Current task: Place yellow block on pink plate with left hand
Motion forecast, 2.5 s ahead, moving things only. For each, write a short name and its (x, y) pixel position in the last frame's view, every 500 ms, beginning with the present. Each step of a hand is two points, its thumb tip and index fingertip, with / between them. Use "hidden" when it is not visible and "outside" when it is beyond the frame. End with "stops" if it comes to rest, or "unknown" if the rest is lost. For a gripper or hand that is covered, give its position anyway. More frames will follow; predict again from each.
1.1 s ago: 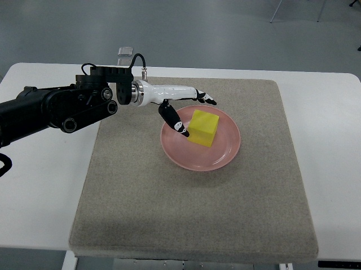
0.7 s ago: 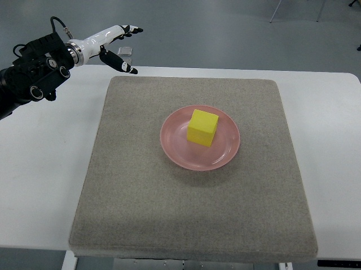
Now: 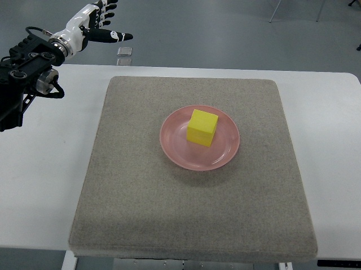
black and white robot hand: (133, 37)/(117, 1) (112, 22)/(93, 4) (107, 24)/(92, 9) (106, 23)/(92, 8) (107, 19)/(92, 5) (108, 16)/(92, 2)

